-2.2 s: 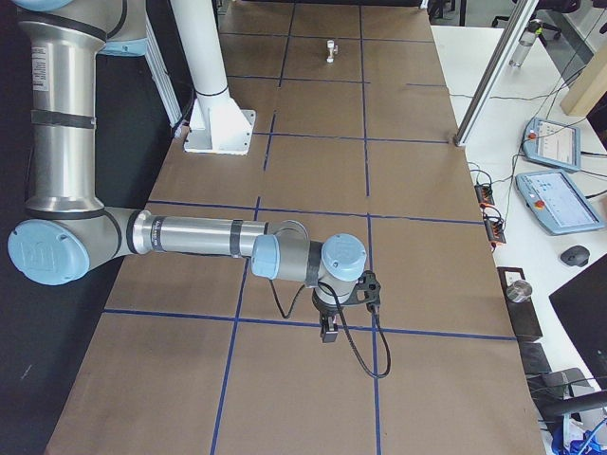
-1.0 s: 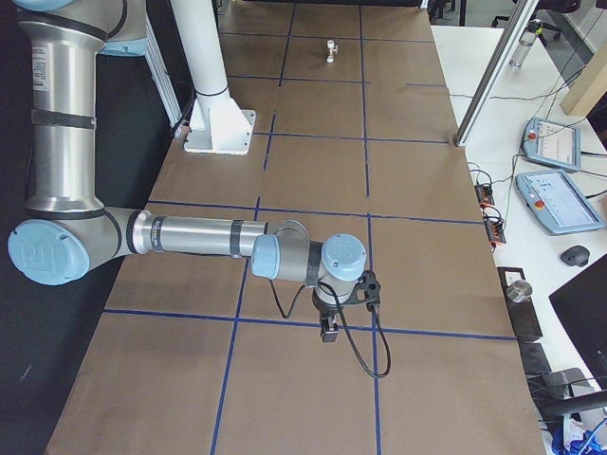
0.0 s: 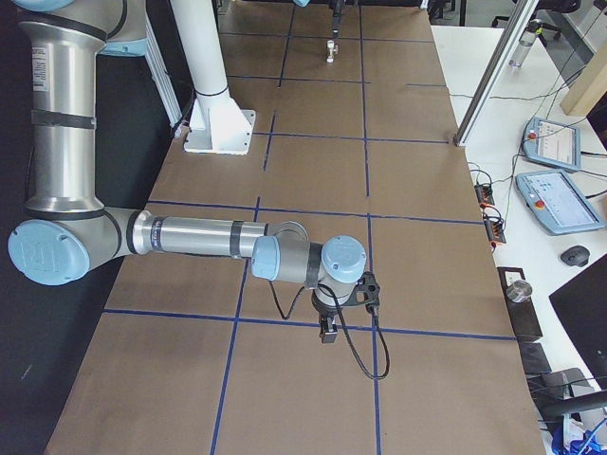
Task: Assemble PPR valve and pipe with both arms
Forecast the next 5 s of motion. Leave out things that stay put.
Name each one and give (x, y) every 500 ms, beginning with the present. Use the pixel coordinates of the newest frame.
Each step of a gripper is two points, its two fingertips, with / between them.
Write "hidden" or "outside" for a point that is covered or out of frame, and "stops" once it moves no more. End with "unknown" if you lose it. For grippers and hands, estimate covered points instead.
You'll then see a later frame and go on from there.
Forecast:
white PPR valve: (331, 51) (331, 51) (331, 51) (331, 51) (332, 51) (337, 48) (332, 77) (330, 104) (326, 118) (325, 125) (325, 126)
robot's left gripper: (341, 27)/(338, 36) (336, 34)/(334, 44) (335, 36)/(334, 46) (335, 39)/(334, 46) (335, 41)/(335, 44) (340, 39)/(339, 43) (335, 68)/(335, 72) (334, 97)/(335, 102) (328, 112)/(330, 117) stops

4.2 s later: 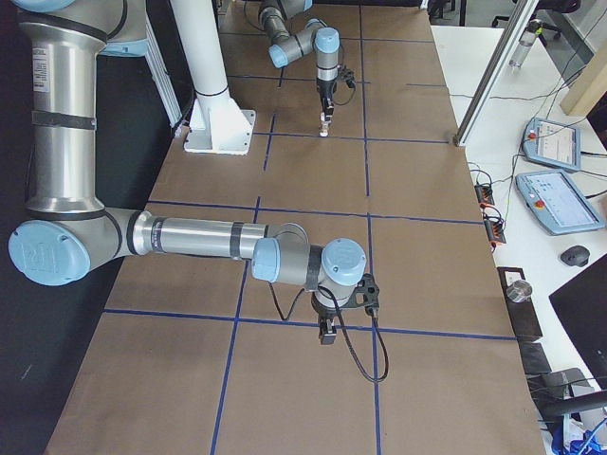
robot's left gripper: (327, 115)/(329, 120) (328, 116)/(329, 121) (327, 113)/(330, 122) (327, 104)/(329, 117) (331, 79)/(327, 90) (352, 35)/(345, 45) outside/(347, 0) outside stops
robot's right gripper: (319, 301)/(323, 335) (319, 301)/(323, 335) (319, 301)/(322, 335) (321, 300)/(325, 333) (325, 287)/(329, 321) (332, 266)/(339, 298) (338, 256)/(345, 287) (340, 239)/(345, 266) (329, 236)/(332, 261) (317, 239)/(319, 264) (313, 240)/(316, 264)

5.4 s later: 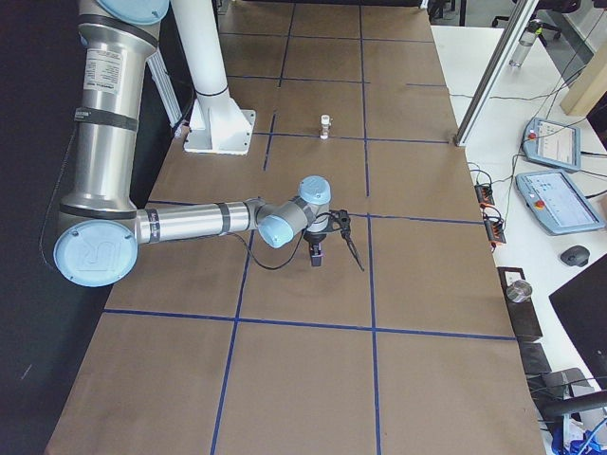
small metal pipe fitting: (315, 253) (316, 253) (317, 253) (324, 241) (331, 201) (338, 160) (340, 128) (332, 117) (326, 109) stops
robot's right gripper: (312, 241)/(315, 264) (313, 243)/(315, 264) (315, 251)/(315, 258) (322, 238)/(323, 245) (341, 203)/(341, 210) (346, 159)/(345, 165) (341, 117)/(338, 121) (334, 104)/(330, 108) (327, 109)/(323, 112) stops

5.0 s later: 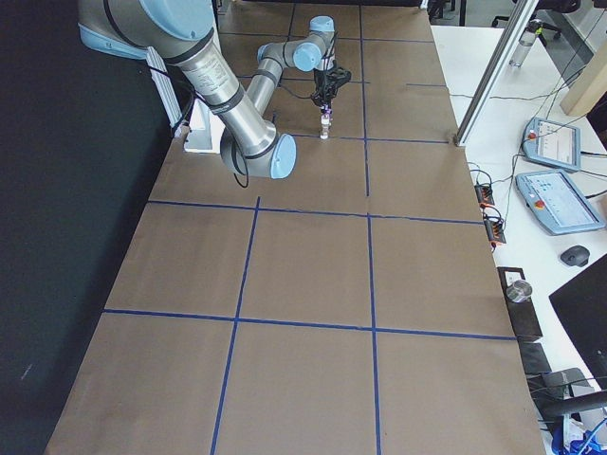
robot's right gripper: (328, 110)/(323, 113) (328, 111)/(324, 114) (329, 112)/(324, 115) (326, 115)/(322, 118) (327, 114)/(320, 120) (331, 105)/(320, 117) (351, 102)/(342, 116) (376, 130)/(371, 147) (388, 182)/(391, 204) (362, 255)/(371, 284) (336, 287)/(343, 320)

